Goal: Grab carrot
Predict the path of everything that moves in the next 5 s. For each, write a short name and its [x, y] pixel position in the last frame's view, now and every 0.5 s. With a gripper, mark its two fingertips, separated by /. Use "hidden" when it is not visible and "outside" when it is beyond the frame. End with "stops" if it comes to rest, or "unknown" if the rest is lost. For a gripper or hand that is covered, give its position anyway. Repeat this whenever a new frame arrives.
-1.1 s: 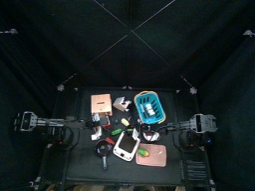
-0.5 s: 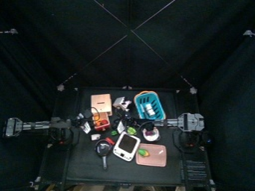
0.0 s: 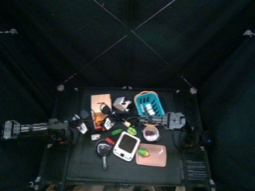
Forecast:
robot's left gripper: [90, 121]/[93, 127] [94, 120]/[98, 126] [93, 121]/[97, 126] [93, 120]/[97, 125] [93, 117]/[98, 122] stops
robot's right gripper: [99, 126]/[103, 121] [99, 124]/[103, 119] [101, 124]/[105, 119] [100, 124]/[105, 119] [101, 125]/[105, 120] [102, 124]/[105, 121] [102, 121]/[104, 118] [101, 118]/[104, 115] [103, 121]/[106, 117] [102, 121]/[107, 115] [101, 122]/[105, 116]

